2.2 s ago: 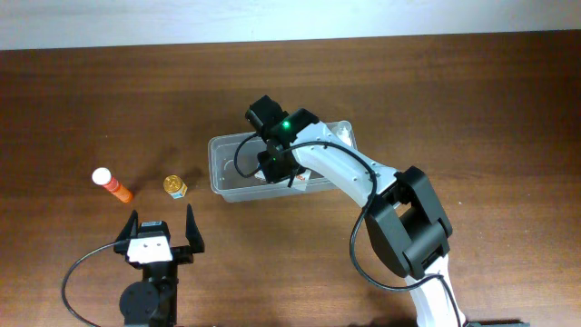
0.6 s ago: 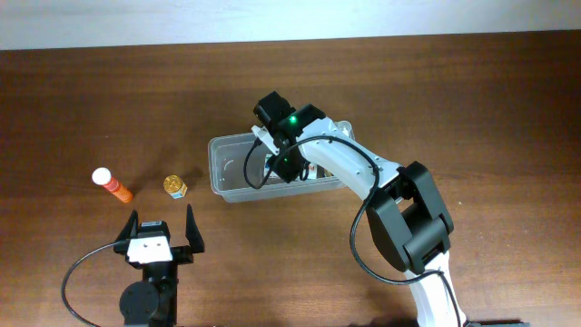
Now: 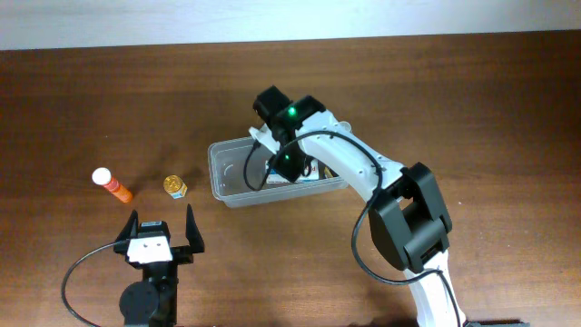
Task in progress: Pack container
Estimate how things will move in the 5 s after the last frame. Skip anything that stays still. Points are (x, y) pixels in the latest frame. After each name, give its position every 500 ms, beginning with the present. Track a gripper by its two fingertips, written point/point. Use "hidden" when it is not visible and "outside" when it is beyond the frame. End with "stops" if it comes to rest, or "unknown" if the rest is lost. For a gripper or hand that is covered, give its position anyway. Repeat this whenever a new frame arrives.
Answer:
robot's left gripper: (137, 212)/(187, 207) (137, 212)/(187, 207) (137, 212)/(187, 207) (137, 212)/(187, 207) (136, 212)/(187, 206) (130, 210)/(183, 205) (126, 158)/(183, 158) (167, 155)/(213, 153) (137, 160)/(182, 148) (139, 161)/(184, 150) (153, 179)/(192, 169)
robot's right gripper: (287, 176)/(297, 163) (266, 141)/(293, 115) (362, 76)/(404, 71) (397, 66)/(444, 74) (439, 67)/(484, 84) stops

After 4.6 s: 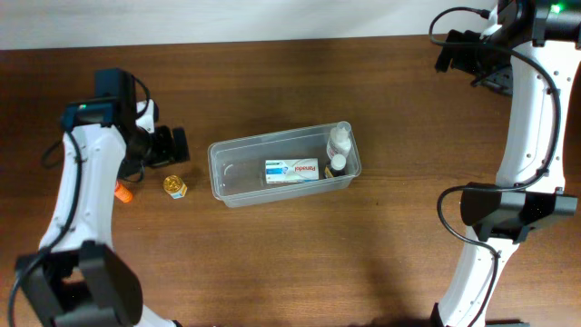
small gold-lidded jar: (175, 187) (175, 187) (175, 187) (176, 187) (174, 188) (171, 188) (173, 187) (163, 155) (181, 138) (213, 136) (232, 146)
robot's left gripper: (143, 167)/(187, 156) (154, 181)/(193, 171) (162, 190)/(196, 180) (166, 186)/(191, 179) (160, 189)/(185, 183) (165, 186)/(180, 183) (167, 184)/(183, 181) (154, 149)/(171, 145) (171, 129)/(189, 127) (212, 126)/(230, 128) (225, 133)/(244, 136)

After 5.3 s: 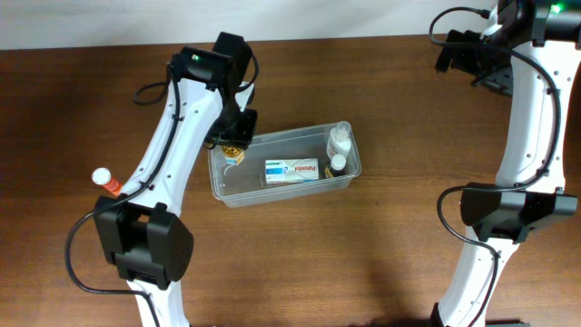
small gold-lidded jar: (233, 153) (238, 162) (236, 167) (234, 170) stops
robot's left gripper: (228, 143)/(245, 146) (233, 154)/(249, 157) (232, 157)/(248, 159) (230, 159)/(246, 161) (227, 164)/(246, 166) (224, 165)/(248, 168) (217, 135)/(247, 137) (124, 142)/(166, 131) (83, 162)/(120, 143) (98, 186)/(132, 166) (95, 190)/(128, 169)

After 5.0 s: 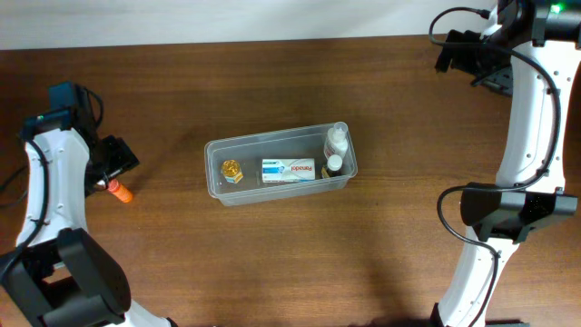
orange tube with white cap: (112, 184) (112, 184) (113, 184) (118, 188) (132, 152) (199, 146) (220, 161) (221, 170) (225, 174) stops
robot's left gripper: (95, 190)/(128, 169) (98, 189)/(130, 169) (101, 184)/(120, 172) (107, 182)/(116, 176) (120, 150)/(131, 145) (195, 135)/(207, 135) (216, 155)/(227, 155) (216, 158)/(227, 159) (216, 158)/(227, 158) (224, 168)/(235, 169) (223, 166)/(234, 167)

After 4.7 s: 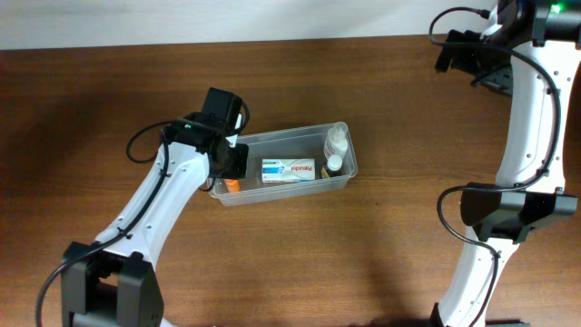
robot's left gripper: (224, 167)/(235, 168) (223, 165)/(234, 166) (215, 165)/(240, 168) (202, 156)/(246, 160) (105, 147)/(161, 134) (110, 235)/(159, 210) (119, 245)/(167, 220) (115, 223)/(168, 209) (136, 192)/(190, 196) (138, 204)/(191, 206) (142, 204)/(194, 206)

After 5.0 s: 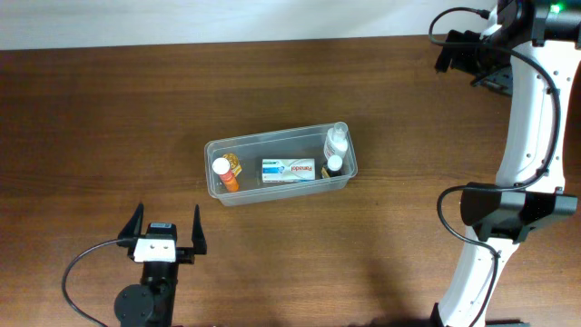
robot's right gripper: (439, 67)/(484, 85) (439, 67)/(484, 85) (439, 67)/(484, 85) (437, 67)/(482, 85) (432, 41)/(489, 55) (465, 19)/(526, 28) (452, 112)/(507, 110) (426, 169)/(474, 166) (416, 187)/(460, 184) (405, 198)/(447, 197) (405, 198)/(447, 198)

